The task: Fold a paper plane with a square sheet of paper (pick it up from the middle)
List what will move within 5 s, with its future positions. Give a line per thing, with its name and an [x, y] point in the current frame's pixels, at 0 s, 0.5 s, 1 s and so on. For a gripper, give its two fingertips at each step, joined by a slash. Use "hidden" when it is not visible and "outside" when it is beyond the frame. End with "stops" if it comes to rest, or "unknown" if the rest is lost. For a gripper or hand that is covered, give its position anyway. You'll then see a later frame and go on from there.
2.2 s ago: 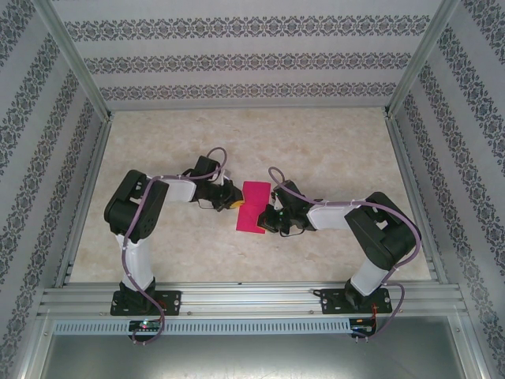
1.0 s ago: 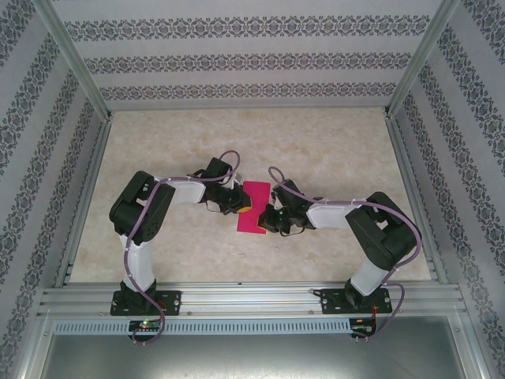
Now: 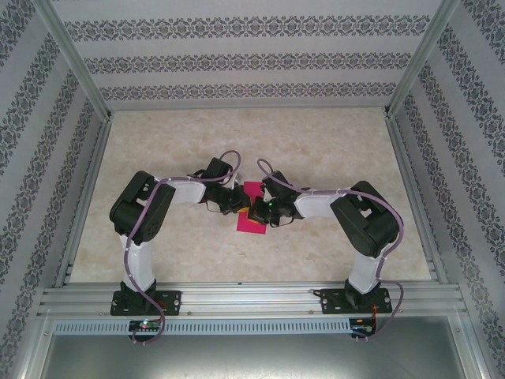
robot's right gripper: [249, 219]/[249, 219] [253, 223]/[253, 223] [259, 230]/[260, 231] [263, 228]/[263, 229] [257, 226]/[257, 226] [259, 227]/[259, 227] [261, 228]/[261, 228] [258, 225]/[258, 225] [265, 233]/[265, 233] [254, 215]/[255, 216] [257, 223]/[257, 223]

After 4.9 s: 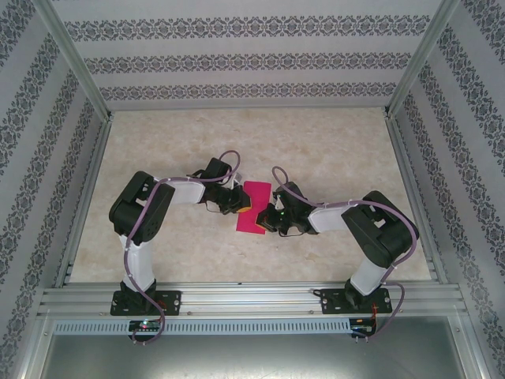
robot's left gripper: [250, 208]/[251, 207] [250, 210]/[251, 210] [253, 216]/[254, 215] [249, 212]/[250, 211] [240, 205]/[242, 204] [242, 198]/[243, 197] [251, 209]/[252, 209] [241, 201]/[243, 200] [250, 202]/[252, 201] [250, 209]/[251, 209] [249, 208]/[250, 207]
robot's right gripper: [257, 223]/[257, 223] [257, 223]/[257, 223] [257, 223]/[257, 224] [257, 224]/[258, 224] [258, 224]/[258, 224] [257, 224]/[257, 224] [257, 224]/[258, 224] [257, 224]/[258, 224] [257, 224]/[258, 224] [253, 216]/[253, 216] [249, 217]/[249, 217]

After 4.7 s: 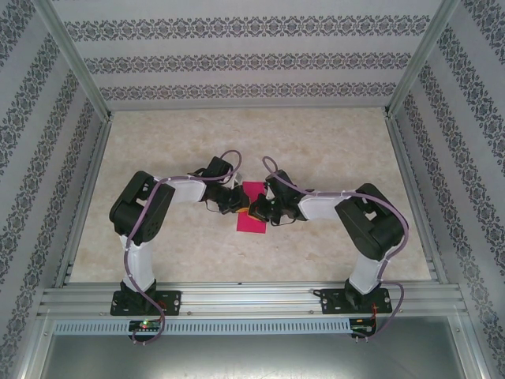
robot's right gripper: [249, 215]/[249, 215] [252, 220]/[253, 220] [267, 224]/[272, 227] [263, 215]/[269, 219] [265, 217]/[268, 219] [261, 215]/[265, 218] [262, 212]/[267, 216] [261, 198]/[268, 203] [258, 196]/[265, 201] [259, 197]/[266, 202] [257, 201]/[264, 206]

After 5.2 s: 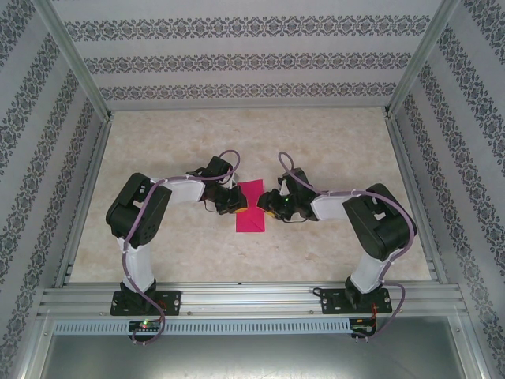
red folded paper: [250, 206] [249, 206] [249, 206] [271, 191] [292, 178] [263, 213] [259, 217] stops
robot's left gripper: [246, 209]/[247, 208] [245, 208]/[246, 207] [244, 207]/[246, 206] [235, 195]/[238, 194] [213, 195]/[217, 193] [186, 200]/[190, 197] [200, 199]/[204, 196] [223, 201]/[227, 199] [245, 201]/[248, 199] [245, 205]/[248, 204] [245, 206]/[248, 205]
robot's right gripper: [257, 206]/[264, 210] [254, 208]/[260, 212] [255, 210]/[257, 212] [265, 199]/[266, 199] [297, 186]/[300, 185] [245, 223]/[258, 218] [245, 220]/[248, 220] [242, 226]/[243, 227] [252, 219]/[255, 221] [273, 224]/[281, 228] [269, 226]/[277, 231]

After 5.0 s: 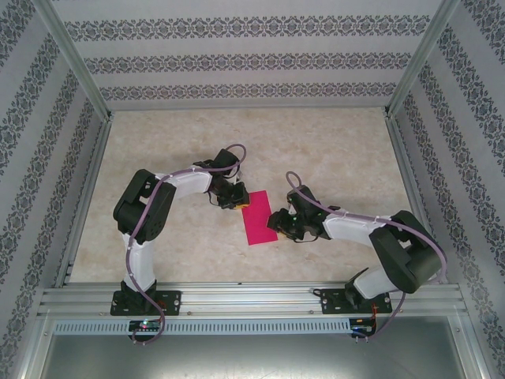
robot's left gripper: [245, 206]/[248, 205] [245, 206]/[248, 205] [245, 206]/[248, 205] [245, 206]/[248, 205] [245, 206]/[248, 205] [244, 206]/[248, 205] [240, 202]/[248, 201] [250, 220]/[262, 226] [255, 234]/[266, 246] [253, 231]/[262, 242] [259, 232]/[259, 232]
robot's right gripper: [269, 226]/[277, 231] [269, 225]/[276, 230] [265, 217]/[271, 221] [267, 223]/[274, 228] [267, 218]/[272, 223] [261, 215]/[265, 218] [262, 214]/[262, 214] [257, 210]/[259, 214] [260, 212]/[261, 213] stops

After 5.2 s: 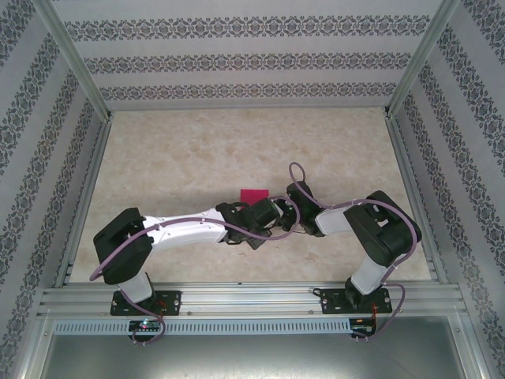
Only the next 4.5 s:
robot's left gripper: [259, 230]/[259, 230] [257, 230]/[266, 242] [260, 228]/[263, 231] [260, 228]/[261, 228] [257, 222]/[257, 223] [258, 225]/[259, 225] [255, 224]/[256, 224] [252, 220]/[252, 220] stops
robot's right gripper: [263, 212]/[264, 214] [263, 213]/[264, 214] [263, 213]/[264, 214] [266, 211]/[267, 213] [274, 200]/[279, 205] [261, 199]/[263, 200] [261, 205]/[263, 206] stops

